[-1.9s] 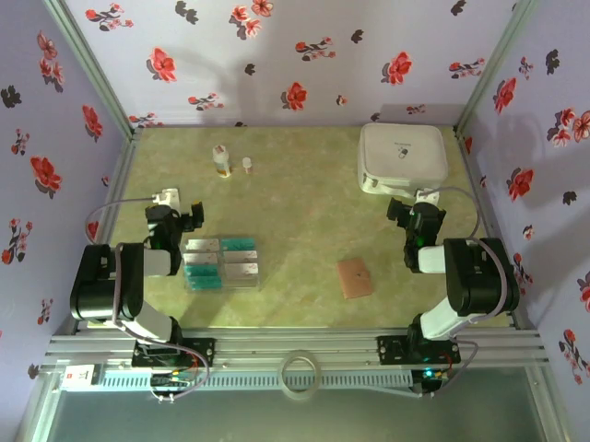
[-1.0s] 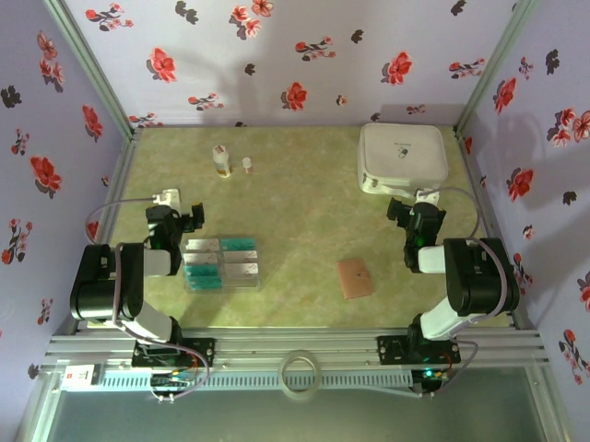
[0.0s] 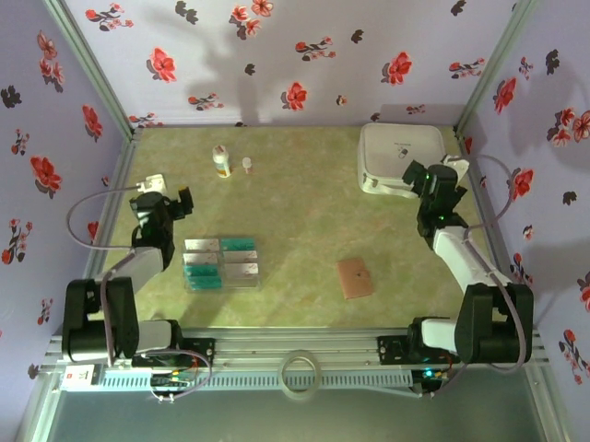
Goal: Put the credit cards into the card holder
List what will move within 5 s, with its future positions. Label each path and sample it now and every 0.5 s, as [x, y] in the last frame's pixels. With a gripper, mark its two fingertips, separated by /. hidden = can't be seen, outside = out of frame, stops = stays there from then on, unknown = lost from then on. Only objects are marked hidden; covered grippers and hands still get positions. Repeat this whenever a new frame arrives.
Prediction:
clear card stand with teal and white cards: [221, 263] [221, 263] [221, 263] [221, 263] [224, 262] [234, 254] [257, 237] [287, 218] [306, 209] stops
robot's left gripper: [146, 196]/[179, 189] [139, 209]/[171, 192] [164, 249]/[191, 230] [176, 253]/[202, 236] [185, 250]/[210, 233] [196, 247]/[222, 232] [218, 233]/[245, 222] [253, 207]/[280, 199] [274, 197]/[301, 191] [256, 186]/[283, 177] [236, 189]/[264, 179]
robot's right gripper: [420, 167]/[450, 184] [341, 201]/[370, 206] [279, 286]/[307, 267] [261, 294]/[287, 272] [259, 284]/[286, 265] [270, 270]/[298, 254] [290, 253]/[320, 243] [320, 234]/[350, 230] [337, 230]/[368, 229] [346, 216]/[380, 217] [357, 228]/[387, 235]

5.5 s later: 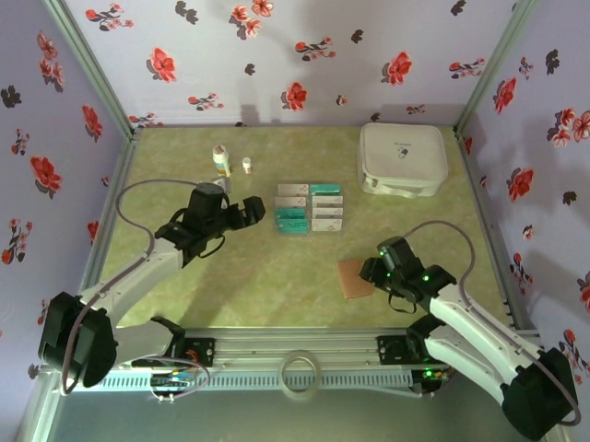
tan leather card holder: [354, 278] [354, 278] [354, 278] [350, 276] [349, 274] [348, 272] [347, 271] [341, 263] [338, 261] [337, 261] [320, 263]
robot's left gripper: [232, 213]/[260, 205] [237, 221]/[265, 214] [239, 223]/[267, 216] [240, 225]/[268, 218] [242, 225]/[270, 218] [245, 228]/[274, 222] [246, 228]/[275, 223] [248, 229]/[277, 224] stops
robot's right gripper: [367, 270]/[383, 278] [367, 283]/[380, 291] [364, 282]/[373, 288] [366, 283]/[366, 283] [362, 277]/[371, 285] [358, 281]/[364, 287] [357, 284]/[357, 284] [351, 279]/[351, 279] [339, 260]/[348, 266] [348, 251]/[360, 261] [333, 252]/[336, 254]

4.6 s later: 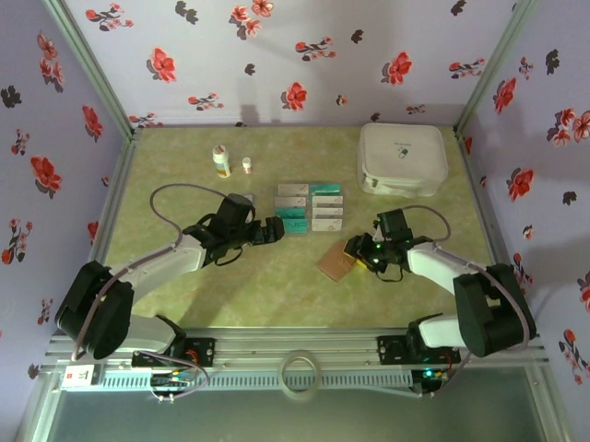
tan leather card holder: [337, 261] [316, 263] [310, 265] [304, 268] [299, 268] [298, 265] [300, 262] [302, 252] [301, 247] stops
robot's left gripper: [251, 231]/[280, 227] [251, 232]/[279, 228] [256, 240]/[282, 235] [267, 248]/[293, 241] [278, 254]/[301, 248] [290, 250]/[306, 245] [297, 249]/[300, 248] [299, 239]/[300, 238] [297, 232]/[299, 231] stops
robot's right gripper: [347, 251]/[357, 259] [325, 254]/[329, 256] [310, 247]/[320, 251] [313, 265]/[322, 268] [311, 270]/[315, 271] [310, 270]/[314, 271] [311, 270]/[314, 271] [311, 245]/[327, 248] [302, 245]/[319, 246] [331, 257]/[343, 257] [328, 253]/[342, 255]

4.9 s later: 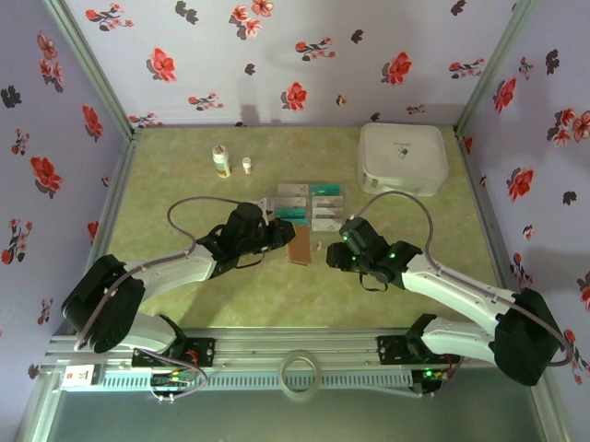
tan leather card holder: [299, 245] [298, 245] [298, 246] [298, 249] [300, 252] [296, 257] stops
robot's left gripper: [294, 230]/[296, 229] [294, 231]/[295, 230] [294, 231]/[295, 231] [284, 241]/[296, 236] [279, 244]/[293, 238] [264, 253]/[279, 246] [261, 254]/[276, 247] [263, 251]/[279, 244] [272, 249]/[288, 245] [278, 249]/[285, 247] [279, 248]/[285, 247]
robot's right gripper: [332, 254]/[346, 256] [317, 244]/[329, 247] [315, 242]/[315, 242] [310, 235]/[310, 235] [300, 234]/[300, 234] [295, 239]/[295, 239] [317, 245]/[317, 245] [332, 253]/[332, 253] [337, 259]/[337, 259] [337, 259]/[345, 262] [317, 253]/[324, 254]

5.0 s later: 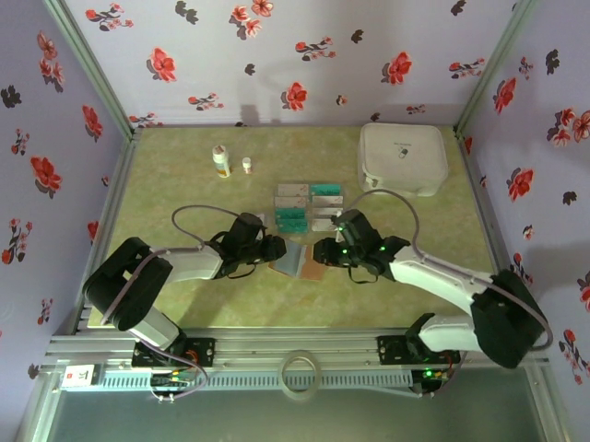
robot's left gripper: [279, 248]/[285, 247] [278, 249]/[285, 247] [274, 251]/[283, 249] [273, 243]/[279, 241] [274, 242]/[275, 242] [287, 236]/[287, 236] [280, 243]/[280, 243] [271, 248]/[272, 248] [253, 255]/[267, 253] [249, 258]/[264, 257] [246, 245]/[264, 245]
robot's right gripper: [316, 253]/[324, 254] [314, 264]/[319, 265] [312, 263]/[318, 264] [312, 263]/[317, 264] [312, 263]/[317, 264] [304, 259]/[308, 259] [322, 259]/[327, 259] [308, 259]/[313, 259] [308, 264]/[312, 264] [305, 262]/[310, 262] [303, 250]/[308, 250]

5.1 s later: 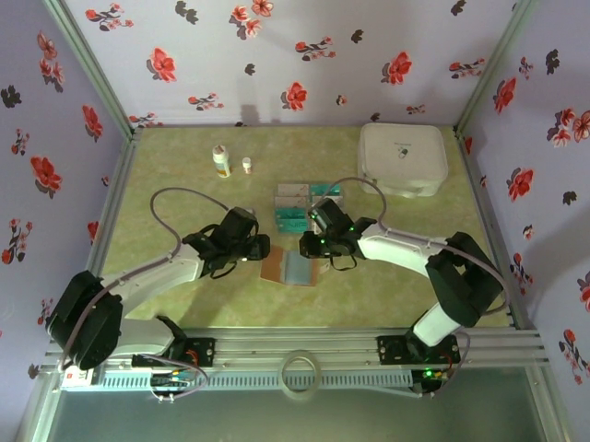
robot's left gripper: [246, 244]/[265, 243] [250, 252]/[269, 254] [245, 263]/[264, 265] [245, 264]/[264, 266] [245, 264]/[264, 267] [245, 264]/[264, 267] [245, 264]/[264, 266] [244, 259]/[265, 262] [253, 258]/[275, 265] [264, 262]/[285, 272] [261, 265]/[282, 275]
robot's right gripper: [303, 249]/[308, 249] [304, 253]/[314, 254] [301, 254]/[309, 255] [302, 257]/[309, 257] [302, 257]/[309, 257] [298, 253]/[305, 253] [297, 258]/[304, 258] [290, 258]/[297, 258] stops

